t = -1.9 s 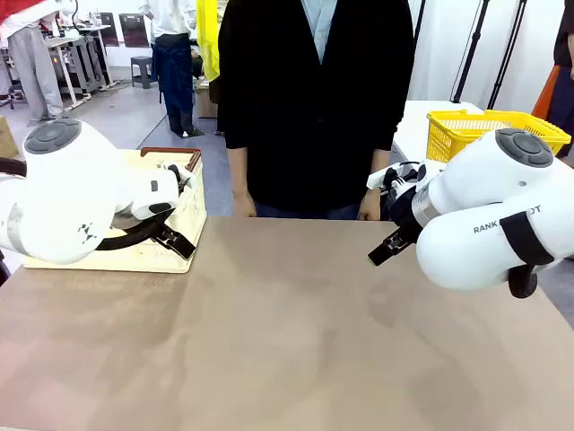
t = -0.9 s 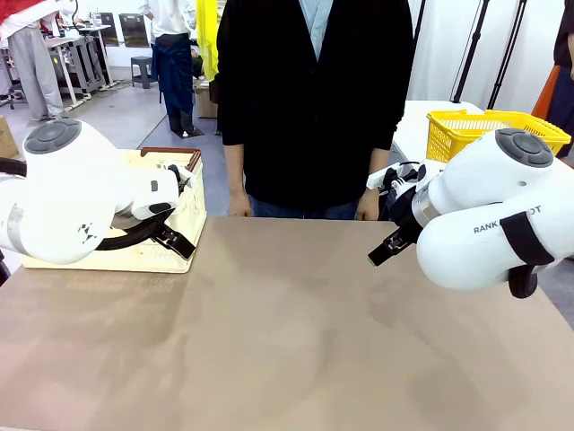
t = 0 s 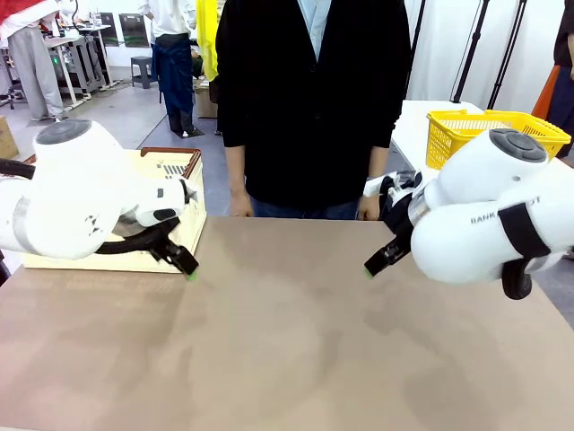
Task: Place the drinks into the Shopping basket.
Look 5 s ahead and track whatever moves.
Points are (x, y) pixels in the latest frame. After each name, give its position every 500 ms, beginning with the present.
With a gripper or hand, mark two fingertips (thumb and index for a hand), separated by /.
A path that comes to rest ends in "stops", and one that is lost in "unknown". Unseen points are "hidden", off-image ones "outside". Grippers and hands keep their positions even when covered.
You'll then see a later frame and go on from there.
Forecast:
blue Pocari Sweat can: hidden hidden hidden hidden hidden (395, 149) (347, 207) (408, 268) (432, 286) stops
hand on the left: (250, 218)/(244, 228) (254, 221)/(247, 231) (265, 217)/(259, 228) (294, 196)/(295, 208) (323, 174)/(331, 187) (344, 164)/(356, 179) (335, 201)/(340, 223) (399, 255)/(406, 283) (419, 267)/(426, 298) (417, 268)/(424, 298) (415, 268)/(421, 298)
hand on the right: (361, 218)/(368, 225) (393, 196)/(399, 202) (487, 125)/(502, 126) (455, 123)/(472, 129) (424, 122)/(443, 133) (394, 135)/(413, 148) (371, 203)/(380, 209) (370, 209)/(376, 215) (374, 207)/(379, 214) (372, 207)/(377, 213) (370, 204)/(375, 211)
robot's left gripper: (192, 276)/(164, 258) (207, 251)/(179, 264) outside outside stops
robot's right gripper: (397, 255)/(367, 272) (420, 266)/(395, 248) outside outside outside stops

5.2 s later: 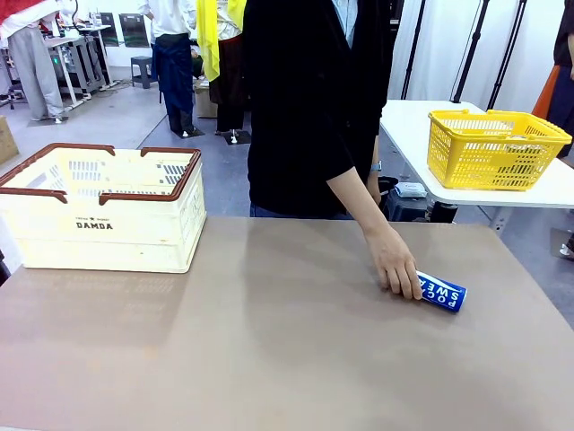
hand on the left: (414, 268)/(420, 298) (414, 269)/(419, 299) (414, 269)/(418, 299) (411, 267)/(413, 296) (397, 256)/(395, 281) (368, 236)/(363, 258) (283, 203)/(279, 212) (213, 216)/(207, 226) (219, 217)/(212, 227) (233, 219)/(226, 229) (283, 221)/(275, 231)
hand on the right: (369, 203)/(374, 210) (370, 203)/(375, 210) (370, 204)/(375, 211) (368, 206)/(373, 213) (363, 210)/(368, 216) (357, 215)/(361, 219) (345, 218)/(353, 223) (330, 219)/(339, 224) (331, 222)/(340, 228) (352, 206)/(359, 212) (415, 153)/(419, 164)
robot's right gripper: outside (497, 243)/(483, 204) outside outside outside outside outside (565, 249)/(537, 214) (496, 257)/(456, 244) (473, 269)/(432, 264) (469, 266)/(431, 264)

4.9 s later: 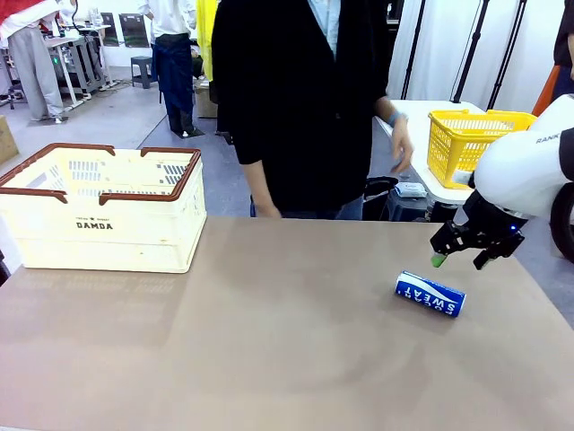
blue Pocari Sweat can: (430, 295) (430, 295) (430, 295) (430, 295) (432, 295) (443, 285) (472, 237) (457, 233) (409, 221) (525, 215) (475, 228)
green soda can: hidden hidden hidden (492, 133) (448, 126) (330, 170) (285, 205) (219, 292) (214, 311) stops
hand on the left: (280, 221)/(272, 231) (295, 222)/(287, 233) (282, 221)/(274, 232) (275, 220)/(267, 230) (296, 205)/(289, 216) (323, 165)/(321, 186) (300, 206)/(274, 225) (239, 293)/(202, 291) (235, 311)/(193, 317) (240, 305)/(191, 314) (238, 278)/(201, 287)
hand on the right: (395, 158)/(395, 172) (495, 132)/(518, 129) (495, 146)/(515, 147) (493, 122)/(507, 112) (441, 110)/(464, 110) (338, 154)/(351, 176) (348, 215)/(360, 222) (370, 216)/(375, 221) (363, 216)/(369, 222) (362, 218)/(369, 223) outside
robot's right gripper: (475, 268)/(435, 263) (441, 262)/(421, 281) (436, 270)/(422, 292) (434, 285)/(420, 307) (431, 293)/(421, 309) (445, 293)/(434, 303) (476, 244)/(453, 242) (458, 240)/(435, 236) (408, 232)/(387, 223) (542, 227)/(522, 208) (518, 228)/(496, 211)

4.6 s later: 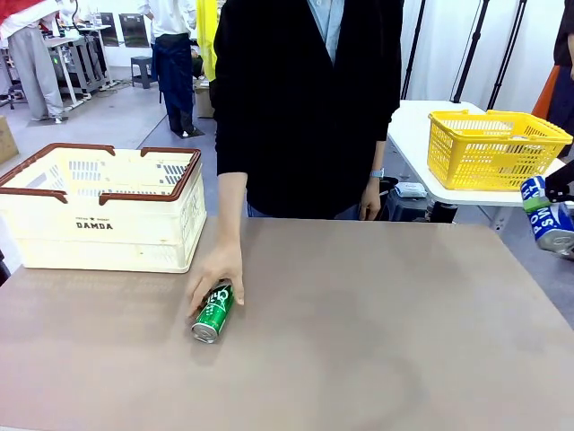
blue Pocari Sweat can: (548, 214) (457, 231) (365, 248) (305, 262) (292, 269) (279, 277) (272, 281) stops
hand on the left: (241, 304)/(190, 313) (237, 271)/(203, 281) (234, 239)/(216, 248) (232, 219)/(225, 229) (233, 219)/(226, 229) (235, 220)/(228, 230) (245, 220)/(237, 230) (267, 222)/(259, 231) stops
hand on the right: (362, 218)/(369, 223) outside outside outside outside outside (354, 216)/(361, 223) (364, 217)/(370, 223) (364, 218)/(371, 223) (363, 217)/(371, 223) (395, 196)/(401, 200)
robot's right gripper: (547, 227)/(526, 208) (501, 228)/(479, 214) (378, 261)/(354, 259) (296, 262)/(273, 259) (281, 281)/(258, 281) (279, 285)/(257, 284) (287, 285)/(251, 283) (294, 268)/(255, 264) (390, 238)/(349, 225) outside/(563, 204) outside

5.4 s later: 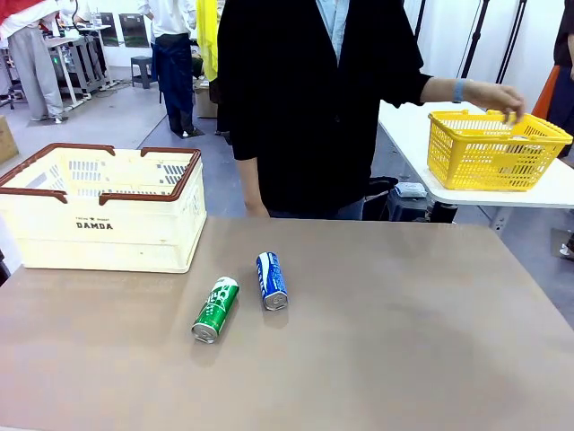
blue Pocari Sweat can: (272, 281) (272, 281) (272, 281) (272, 281) (272, 281) (272, 281) (272, 281) (272, 281) (272, 281) (271, 281) (270, 267)
blue Pocari Sweat can: hidden hidden hidden (487, 144) (443, 169) (398, 194) (370, 210) (367, 213) (365, 216) stops
hand on the right: (505, 121)/(518, 122) (511, 139)/(527, 136) (504, 141)/(520, 140) (485, 145)/(499, 145) (440, 169)/(454, 174) (394, 194)/(408, 202) (366, 209)/(380, 220) (363, 211)/(377, 222) stops
robot's left gripper: outside (32, 115)/(14, 169) (256, 168)/(214, 198) (285, 232)/(241, 242) (279, 222)/(235, 234) (308, 270)/(264, 268) (283, 248)/(242, 250) (280, 277)/(241, 277) (287, 280)/(249, 281) (288, 287)/(258, 288) (285, 287)/(263, 287)

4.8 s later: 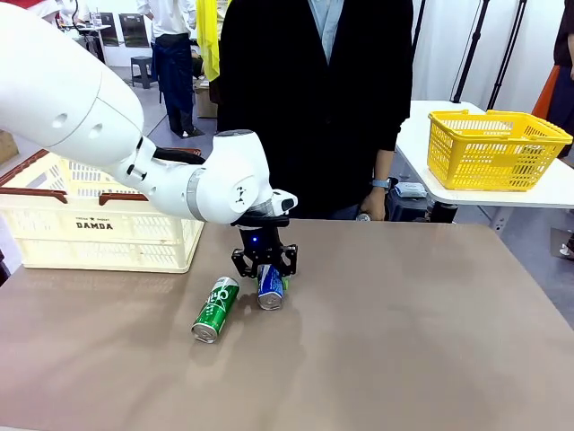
blue Pocari Sweat can: (270, 281) (271, 247) (178, 169) (103, 169) (92, 176) (95, 167) (105, 167) (117, 188) (127, 204) (137, 219) (143, 226)
blue Pocari Sweat can: (364, 216) (364, 216) (363, 216) (363, 216) (363, 216) (364, 216) (364, 216) (361, 209) (405, 213) (445, 225) (466, 242)
hand on the right: (360, 214)/(373, 224) (360, 214)/(373, 224) (359, 214)/(373, 224) (359, 214)/(373, 224) (359, 214)/(373, 224) (359, 214)/(374, 224) (360, 214)/(374, 224) (356, 206)/(370, 219) (395, 203)/(410, 214) (434, 216)/(453, 221) (431, 230)/(454, 231)
robot's left gripper: (285, 288)/(263, 288) (287, 261)/(264, 260) (209, 166)/(183, 167) (106, 168)/(78, 176) (110, 175)/(83, 184) (115, 170)/(89, 174) (124, 169)/(101, 172) (134, 192)/(113, 193) (142, 207)/(122, 207) (147, 212)/(122, 211) (149, 201)/(117, 201)

